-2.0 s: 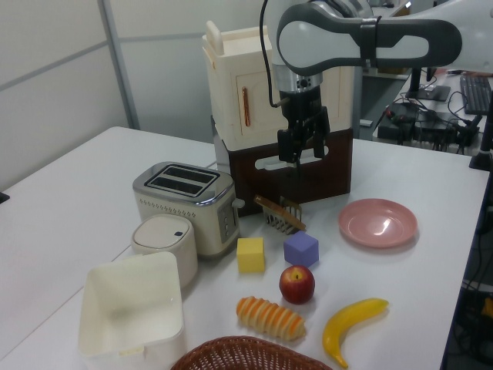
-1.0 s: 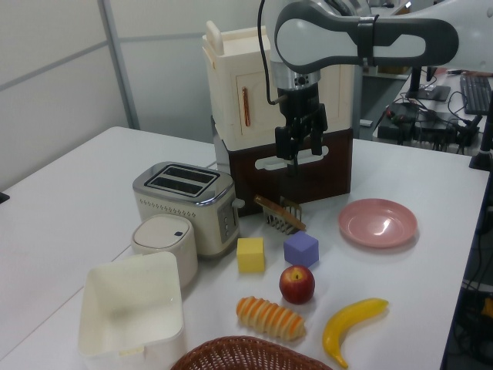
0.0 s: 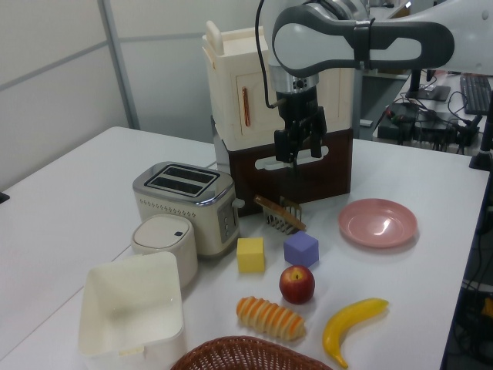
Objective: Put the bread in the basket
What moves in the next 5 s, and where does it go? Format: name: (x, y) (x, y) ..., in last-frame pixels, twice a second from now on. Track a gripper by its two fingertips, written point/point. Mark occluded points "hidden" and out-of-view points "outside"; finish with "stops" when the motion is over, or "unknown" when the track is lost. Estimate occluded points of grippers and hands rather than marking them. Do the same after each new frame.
gripper: (316, 158)/(294, 176) (316, 158)/(294, 176) (317, 157)/(295, 176) (320, 158)/(298, 176) (322, 176)/(301, 196) (314, 219)/(291, 242) (327, 218)/(296, 239) (320, 221)/(285, 238) (306, 248)/(272, 266) (304, 256)/(271, 276) (303, 277)/(271, 297)

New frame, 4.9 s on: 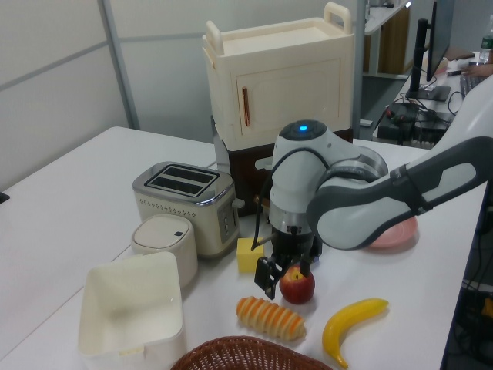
striped bread roll: (270, 318) (270, 318) (270, 318) (270, 318) (270, 318) (270, 318) (270, 318) (270, 318) (272, 317) (273, 315) (267, 307)
gripper: (303, 275)/(271, 295) (301, 280)/(263, 293) (304, 287)/(264, 298) (306, 300)/(268, 314) (300, 299)/(263, 313) (294, 301)/(258, 317) (295, 303)/(260, 320) (296, 303)/(262, 321) (295, 304)/(264, 322) (284, 312)/(274, 318) (278, 305)/(270, 310)

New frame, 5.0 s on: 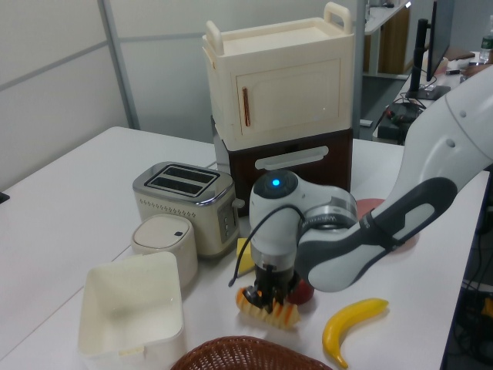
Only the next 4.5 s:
striped bread roll: (267, 308) (261, 285) (274, 330) (283, 362) (284, 368) hidden hidden hidden hidden hidden
gripper: (278, 306)/(270, 310) (271, 281)/(262, 286) (283, 309)/(274, 317) (297, 362)/outside (306, 360)/outside (301, 340)/outside (299, 233)/(274, 270) (332, 164)/(308, 187) (340, 151)/(312, 168) (324, 134)/(296, 148)

